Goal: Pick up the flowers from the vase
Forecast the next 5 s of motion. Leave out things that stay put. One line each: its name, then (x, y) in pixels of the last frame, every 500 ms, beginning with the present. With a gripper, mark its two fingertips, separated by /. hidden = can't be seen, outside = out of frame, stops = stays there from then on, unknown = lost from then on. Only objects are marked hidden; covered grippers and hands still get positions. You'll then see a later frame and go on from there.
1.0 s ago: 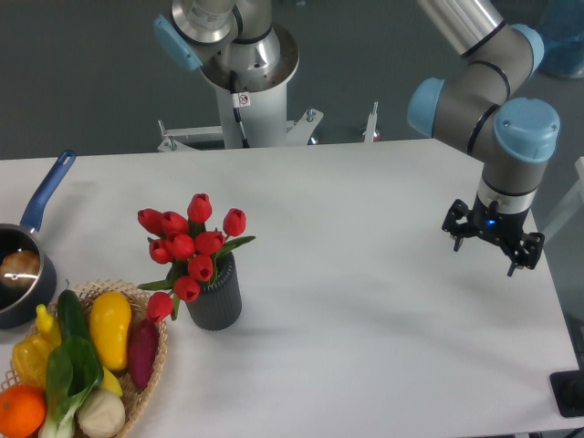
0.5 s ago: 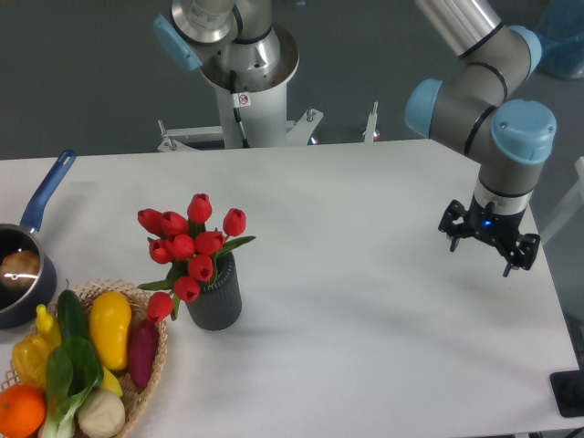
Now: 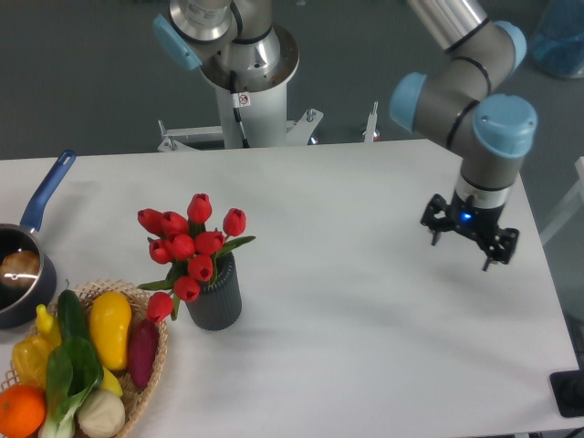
red tulip bouquet: (193, 255) (193, 255) (193, 255) (193, 255) (175, 260) (180, 256) (184, 253) (188, 243) (185, 214) (183, 184) (194, 157)
gripper: (489, 266)/(442, 243) (419, 273)/(375, 246) (337, 288)/(296, 253) (270, 286)/(234, 246) (225, 289)/(193, 243) (209, 291)/(180, 244) (202, 287)/(179, 250) (192, 266)/(190, 263) (199, 255)/(198, 255) (197, 223)/(197, 223) (188, 199)/(187, 199)

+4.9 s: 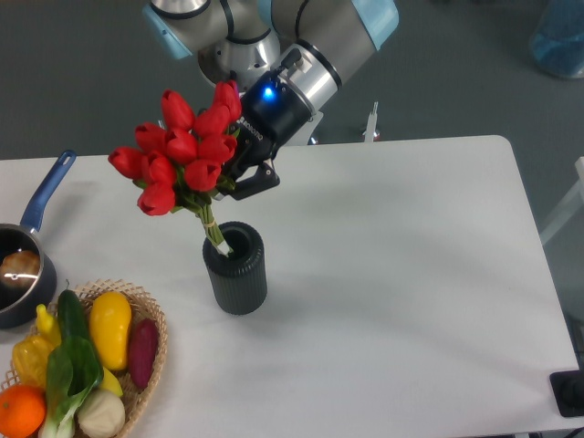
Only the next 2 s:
red tulip bouquet: (182, 162) (239, 141) (329, 158) (415, 229) (432, 274)
gripper: (189, 202)/(188, 202) (192, 185)/(192, 185) (336, 194)/(336, 194) (412, 257)/(412, 257) (444, 279)/(444, 279)

